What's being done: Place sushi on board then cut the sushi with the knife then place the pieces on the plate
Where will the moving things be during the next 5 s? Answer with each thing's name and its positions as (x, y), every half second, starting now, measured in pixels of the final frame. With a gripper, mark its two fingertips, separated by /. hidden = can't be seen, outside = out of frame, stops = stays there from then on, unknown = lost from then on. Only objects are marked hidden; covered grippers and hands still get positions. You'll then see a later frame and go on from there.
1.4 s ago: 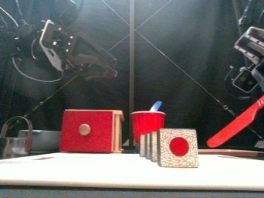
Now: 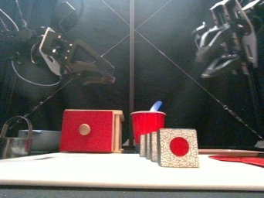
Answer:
sushi piece with green centre: (151, 146) (151, 146) (151, 146) (151, 146) (151, 146) (151, 146) (151, 146) (151, 146) (151, 146) (150, 145) (156, 129)
robot's left gripper: (103, 82)/(99, 76) (103, 86)/(101, 81) (106, 85)/(105, 79) (108, 85)/(109, 79) (107, 88)/(108, 82) (104, 91)/(104, 86) (103, 92)/(103, 87) stops
robot's right gripper: (198, 63)/(209, 86) (167, 61)/(164, 76) (159, 65)/(155, 80) (151, 62)/(148, 77) (158, 69)/(158, 88) (155, 104)/(151, 114) (153, 116)/(147, 125) (149, 115)/(144, 125) (150, 126)/(146, 134) (150, 131)/(147, 139) (151, 122)/(150, 127)

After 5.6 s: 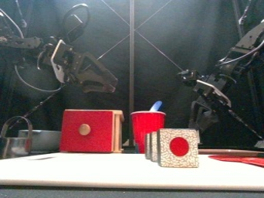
sushi piece with red centre: (158, 146) (158, 146) (158, 146) (158, 146) (158, 146) (158, 146) (158, 146) (168, 144) (184, 140) (200, 135) (210, 138)
robot's right gripper: (186, 130)/(192, 134) (181, 137)/(189, 138) (175, 140)/(190, 142) (178, 129)/(193, 133) (167, 91)/(168, 108) (153, 97)/(148, 114) (153, 119)/(150, 128) (157, 130)/(153, 137) (156, 134)/(155, 138) (190, 129)/(194, 131) (202, 136)/(209, 136)

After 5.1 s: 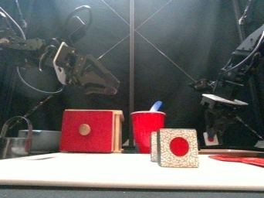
sushi piece with red centre: (212, 139) (205, 144) stops
sushi piece with green centre: (166, 147) (166, 147) (166, 147) (166, 147) (166, 147) (166, 147) (164, 146) (193, 140) (208, 137) hidden hidden
robot's left gripper: (105, 93)/(105, 89) (105, 93)/(105, 89) (104, 94)/(104, 90) (105, 94)/(104, 90) (111, 91)/(113, 87) (114, 90)/(116, 86) (114, 90)/(116, 86) (113, 91)/(114, 87) (112, 92)/(113, 88) (110, 95)/(110, 92) (109, 95)/(110, 92)
robot's right gripper: (204, 137)/(212, 137) (199, 143)/(207, 143) (196, 145)/(208, 144) (191, 122)/(202, 126) (177, 100)/(174, 114) (160, 113)/(156, 124) (160, 132)/(158, 138) (180, 133)/(182, 135) (192, 132)/(198, 132) (179, 138)/(186, 139) (175, 142)/(185, 142)

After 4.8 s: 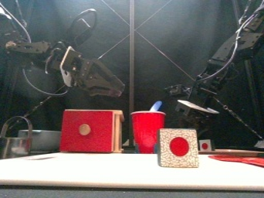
sushi piece with red centre: (178, 148) (178, 148) (178, 148) (178, 148) (178, 148) (179, 148) (188, 144) (209, 136) (220, 136) (221, 145) (222, 146)
robot's left gripper: (109, 95)/(110, 92) (109, 95)/(110, 92) (110, 94)/(111, 91) (115, 90)/(116, 86) (115, 91)/(116, 87) (115, 91)/(116, 87) (115, 91)/(116, 87) (114, 92)/(115, 88) (113, 92)/(114, 88) (112, 93)/(112, 90) (112, 93)/(112, 90)
robot's right gripper: (176, 143)/(185, 143) (172, 134)/(183, 135) (177, 107)/(183, 114) (178, 91)/(167, 108) (173, 102)/(162, 119) (173, 123)/(164, 137) (176, 130)/(175, 134) (206, 123)/(213, 124) (210, 132)/(218, 133) (210, 146)/(222, 147) (199, 115)/(210, 120)

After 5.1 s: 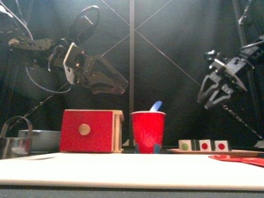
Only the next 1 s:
robot's left gripper: (112, 93)/(113, 89) (115, 87)/(116, 82) (113, 89)/(113, 84)
robot's right gripper: (196, 105)/(206, 113) (194, 75)/(191, 89) (180, 65)/(177, 80)

